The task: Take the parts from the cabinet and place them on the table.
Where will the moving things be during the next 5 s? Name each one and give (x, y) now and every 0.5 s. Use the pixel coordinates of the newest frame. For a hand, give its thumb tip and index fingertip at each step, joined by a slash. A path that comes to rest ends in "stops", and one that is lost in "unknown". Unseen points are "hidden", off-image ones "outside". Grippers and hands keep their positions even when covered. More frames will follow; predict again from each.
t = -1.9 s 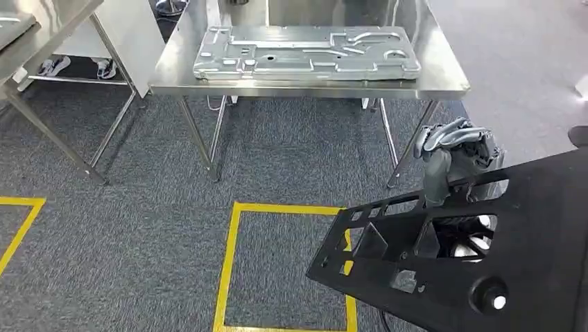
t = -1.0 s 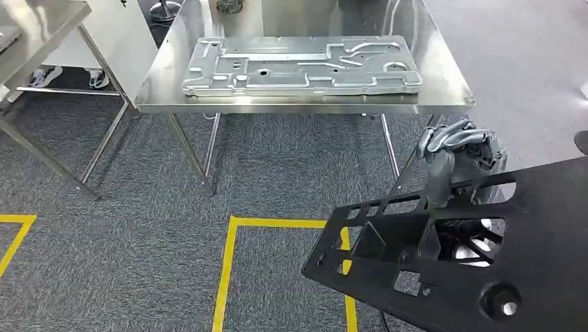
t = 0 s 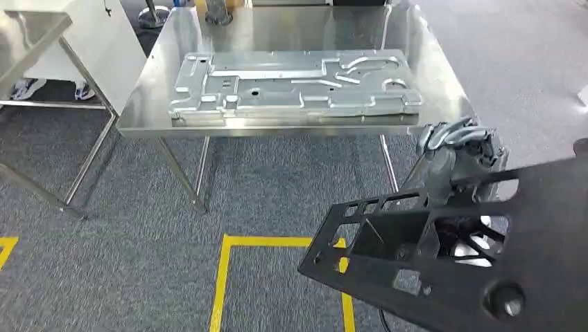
black plastic panel with cutouts: (462, 246) (463, 247) (463, 248) (464, 249) (466, 241) (467, 233) (469, 225) (476, 118) (419, 67) (359, 71) (322, 93)
right robot hand: (437, 202)/(420, 151) (444, 201)/(426, 151) (451, 201)/(432, 150) (458, 201)/(438, 149) (462, 192)/(444, 140) (467, 183)/(450, 130) (472, 174)/(456, 120) (507, 84)/(506, 26) outside (366, 44)/(365, 11) (338, 67)/(331, 36)

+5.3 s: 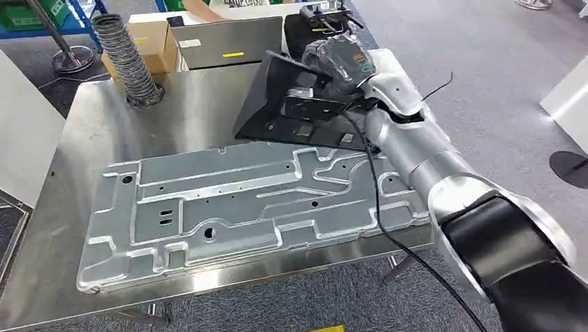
black plastic panel with cutouts: (303, 108) (289, 158) (264, 174) (259, 172) (254, 169) (251, 168) (251, 168) (251, 169) (250, 151) (250, 133) (254, 116)
right robot hand: (317, 84)/(305, 55) (283, 139)/(254, 100) (270, 144)/(243, 98) (276, 143)/(256, 96) (282, 143)/(269, 95) (286, 142)/(277, 94) outside outside outside (520, 316)/(546, 301) outside

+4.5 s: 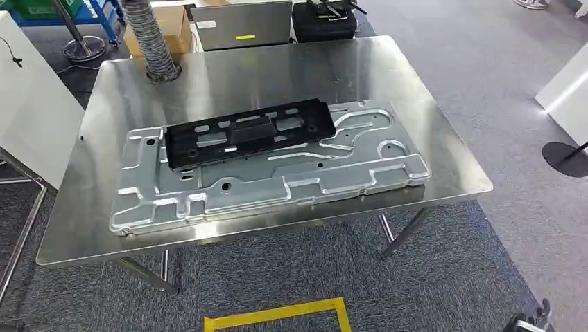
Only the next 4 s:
black plastic panel with cutouts: (250, 133) (254, 116) (261, 98) (270, 79) (277, 64) (277, 53) (277, 41) (276, 34) (273, 36)

